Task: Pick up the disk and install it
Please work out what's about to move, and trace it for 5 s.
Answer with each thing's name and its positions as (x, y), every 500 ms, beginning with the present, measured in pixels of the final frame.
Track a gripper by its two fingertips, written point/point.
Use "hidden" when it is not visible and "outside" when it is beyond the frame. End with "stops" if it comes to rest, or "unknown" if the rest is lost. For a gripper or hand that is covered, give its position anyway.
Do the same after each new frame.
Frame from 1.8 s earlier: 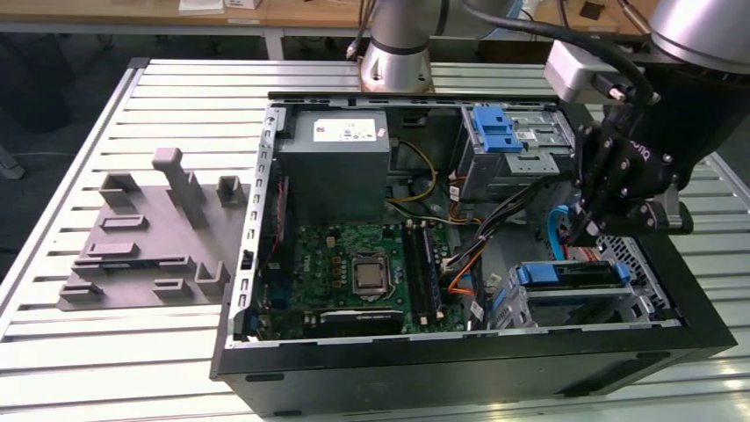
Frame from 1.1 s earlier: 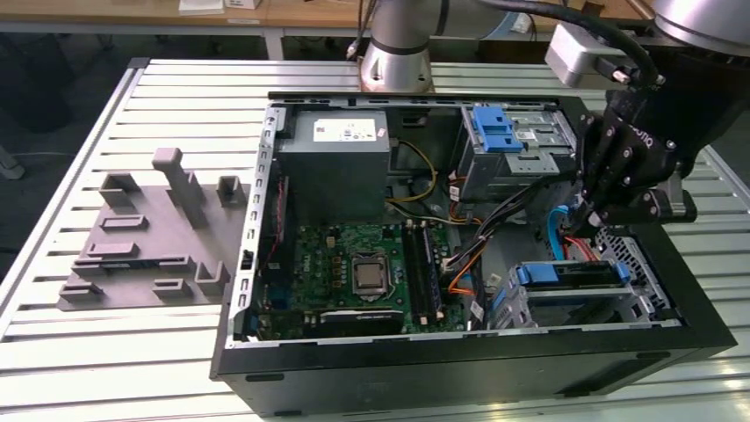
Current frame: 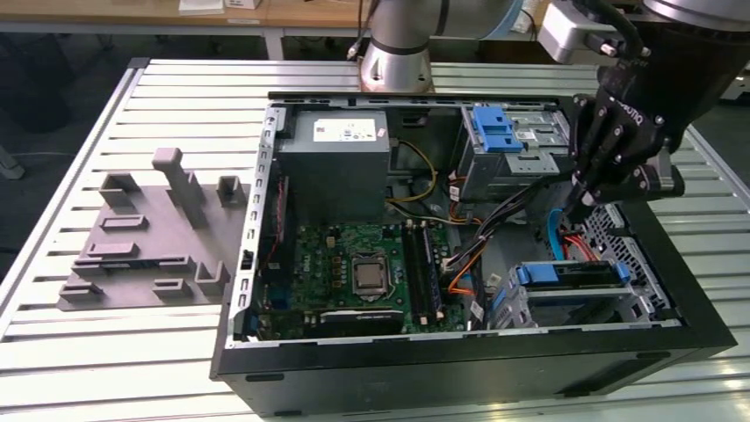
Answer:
gripper: (573, 215)/(573, 216) (574, 210)/(574, 210) (573, 206)/(573, 206) (574, 209)/(575, 210) (566, 203)/(575, 216) (566, 200)/(575, 214) (565, 197)/(574, 210) (565, 194)/(574, 207) (565, 196)/(574, 208) (564, 201)/(573, 213) (563, 204)/(573, 216)

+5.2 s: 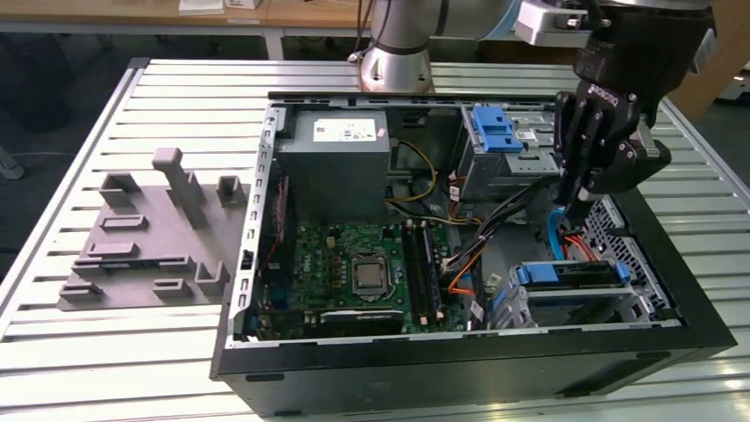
gripper: (564, 205)/(573, 217) (564, 208)/(573, 220) (564, 211)/(572, 223) (566, 217)/(569, 221) (561, 212)/(563, 216) (560, 211)/(562, 215) (556, 208)/(558, 213) (556, 217)/(559, 221) (558, 228)/(560, 232) (558, 227)/(560, 231) (552, 217)/(554, 222)

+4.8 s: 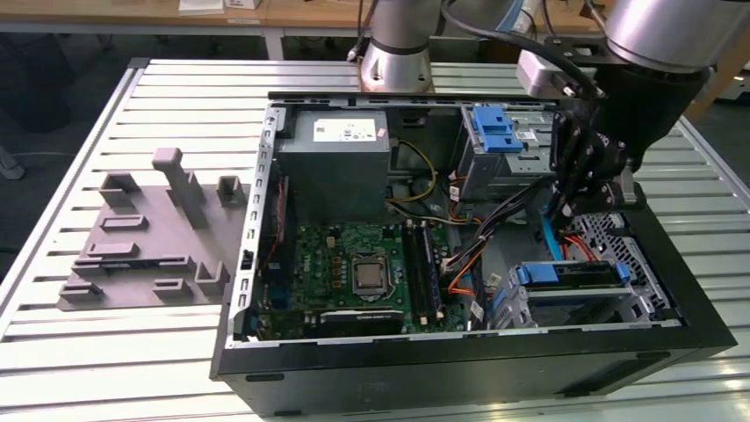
gripper: (554, 220)/(556, 225) (553, 220)/(555, 225) (557, 232)/(559, 237) (559, 237)/(561, 242) (560, 240)/(562, 245) (564, 250)/(566, 255) (567, 253)/(569, 258) (568, 253)/(570, 258) (569, 256)/(571, 261) stops

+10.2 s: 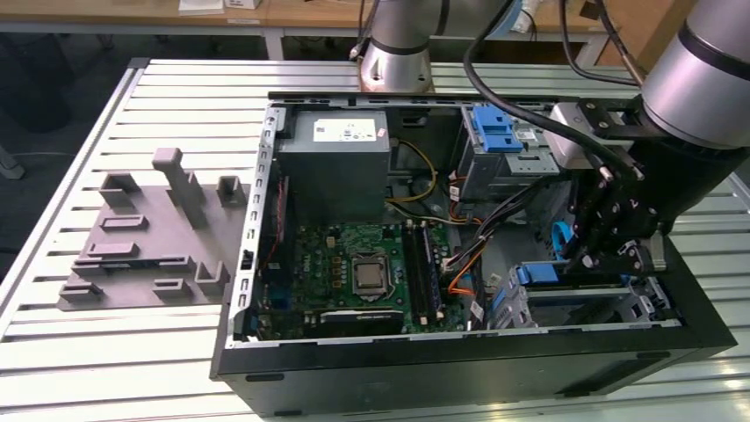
gripper: (570, 259)/(575, 271) (571, 258)/(576, 270) (572, 257)/(577, 269) (572, 257)/(577, 269) (571, 256)/(576, 268) (571, 257)/(573, 263) (570, 255)/(572, 260) (571, 252)/(573, 257) (572, 250)/(574, 255) (574, 254)/(576, 259) (575, 256)/(577, 262)

